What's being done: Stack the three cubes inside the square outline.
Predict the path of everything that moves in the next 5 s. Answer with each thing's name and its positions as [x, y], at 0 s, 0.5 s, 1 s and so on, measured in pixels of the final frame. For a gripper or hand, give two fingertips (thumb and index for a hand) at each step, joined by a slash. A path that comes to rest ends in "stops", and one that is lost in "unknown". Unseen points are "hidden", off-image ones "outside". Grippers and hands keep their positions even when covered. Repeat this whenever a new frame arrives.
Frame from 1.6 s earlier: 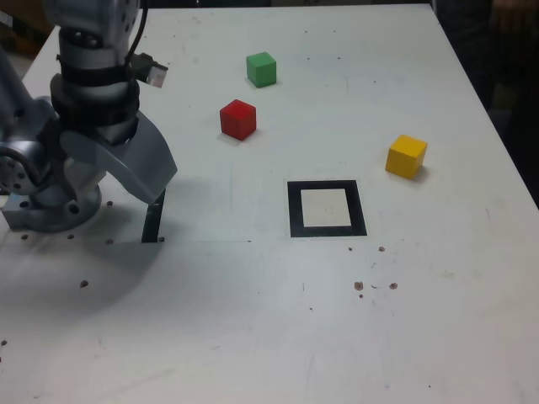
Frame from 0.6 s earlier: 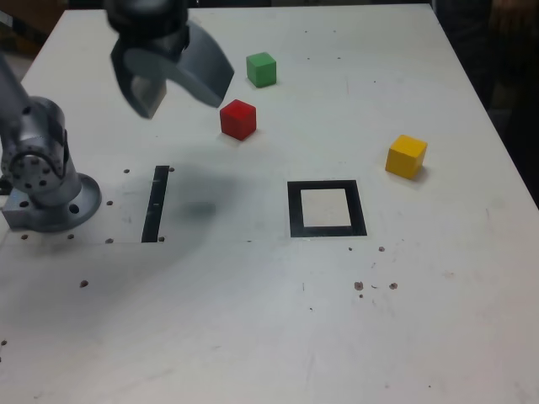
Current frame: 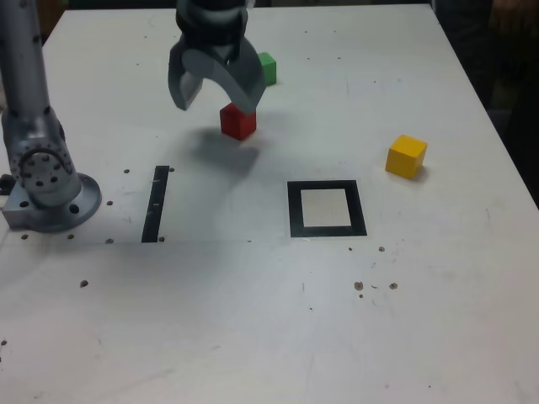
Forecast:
red cube: [238, 120] [238, 120] [239, 120] [243, 120] [253, 118] [270, 125] [297, 159] [319, 189] [320, 205] stops
gripper: [252, 125]/[194, 101] [255, 145]/[208, 122] [253, 142]/[220, 125] [249, 139]/[230, 129] [257, 133]/[240, 127] [278, 143]/[260, 140] [303, 179]/[283, 176] [323, 205]/[304, 202] [322, 219]/[303, 214] [327, 221]/[304, 215] [361, 217]/[292, 198]

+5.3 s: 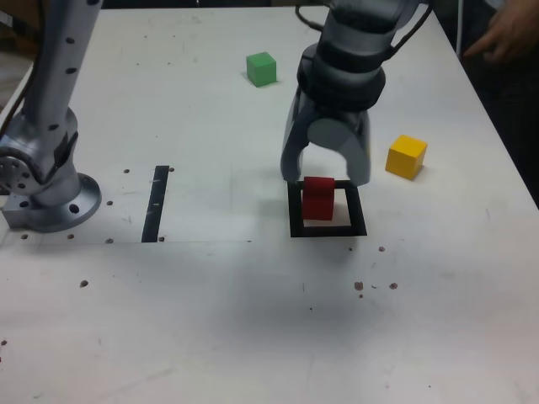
red cube: [318, 199] [318, 199] [318, 199] [318, 199] [318, 199] [318, 199] [318, 199] [318, 199] [277, 166] [246, 133] [241, 126]
yellow cube: [407, 157] [407, 157] [407, 157] [407, 157] [406, 157] [403, 158] [392, 154] [358, 131] [309, 138] [301, 149] [310, 172]
human hand: [486, 58]/[463, 56] [486, 61]/[465, 60] [487, 62]/[466, 62] outside outside outside outside [470, 65]/[460, 81] [353, 134]/[339, 168] outside outside
gripper: [372, 187]/[298, 169] [437, 121]/[361, 95] [437, 154]/[381, 119] [432, 171]/[383, 139] [421, 175]/[387, 151] [418, 180]/[388, 160] [397, 168]/[386, 162] [367, 142]/[354, 137] [300, 149]/[285, 146] [301, 161]/[286, 158] [309, 190]/[295, 187]

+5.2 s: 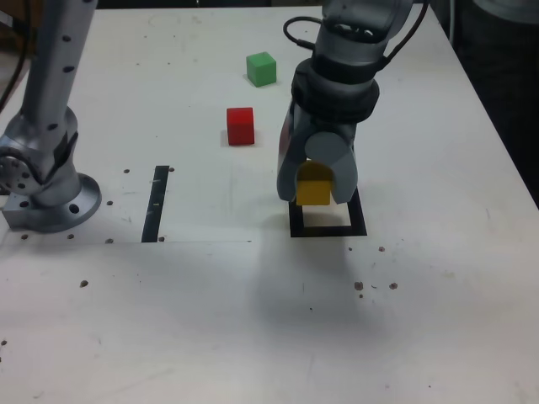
red cube: [241, 126] [241, 126] [241, 126] [241, 126] [241, 126] [241, 126] [241, 126] [245, 126] [254, 124] [275, 132] [312, 172]
yellow cube: [313, 183] [358, 183] [376, 191] [378, 196] [380, 201] stops
gripper: [313, 195]/[298, 192] [359, 196]/[344, 194] [383, 204]/[363, 200] [418, 221]/[359, 206] [402, 167]/[328, 148] [305, 102]/[238, 98] [278, 135]/[219, 126] [241, 136]/[228, 134] [238, 138]/[235, 137] [258, 133]/[255, 132] [305, 189]/[301, 189]

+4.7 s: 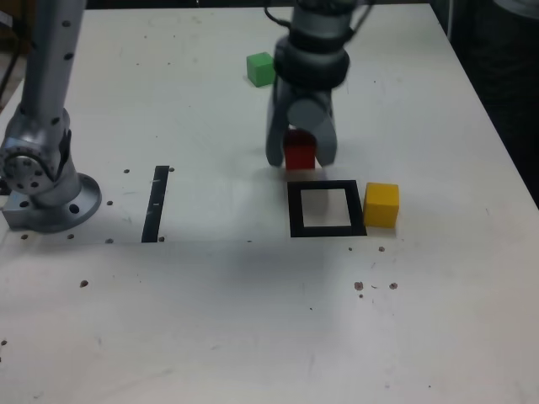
red cube: [300, 150] [321, 186] [323, 195] stops
yellow cube: [382, 205] [382, 205] [382, 205] [382, 205] [382, 205] [382, 205] [382, 206] [384, 209] [386, 213] [356, 183] [326, 154]
gripper: [288, 156]/[284, 155] [310, 193]/[306, 192] [316, 202]/[307, 200] [368, 212]/[301, 198] [360, 170]/[285, 155] [422, 188]/[342, 166] [423, 227]/[357, 202] [384, 219]/[357, 209] [377, 215]/[371, 214] [366, 178]/[360, 177] [319, 161]/[313, 159]

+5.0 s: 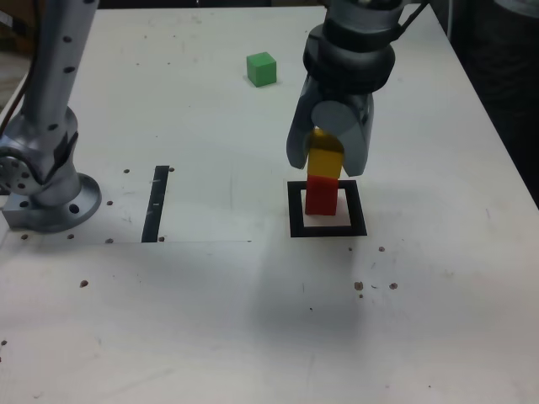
yellow cube: [326, 154] [324, 160] [321, 166] stops
gripper: [319, 161]/[313, 159] [312, 173]/[307, 172] [331, 182]/[308, 177] [369, 187]/[298, 170] [353, 140]/[277, 128] [309, 60]/[244, 56] [278, 52]/[229, 54] [265, 72]/[238, 71] [257, 75]/[248, 75] [259, 63]/[255, 62] [285, 69]/[269, 66]

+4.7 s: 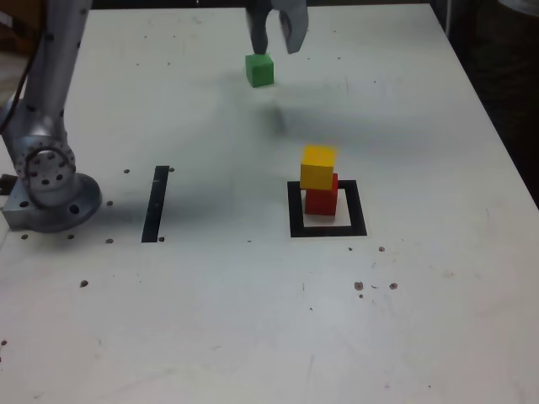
green cube: [259, 70] [259, 70] [259, 70] [259, 70] [259, 70] [259, 70] [263, 69] [265, 69] [296, 34] [286, 93] [308, 130]
gripper: [273, 48]/[268, 48] [299, 67]/[238, 55] [286, 69]/[229, 74] [286, 45]/[235, 50] [289, 62]/[241, 64] [274, 77]/[246, 77] [263, 80]/[251, 81] [261, 74]/[256, 75] [294, 46]/[288, 46] [284, 105]/[277, 104] [304, 142]/[296, 141]

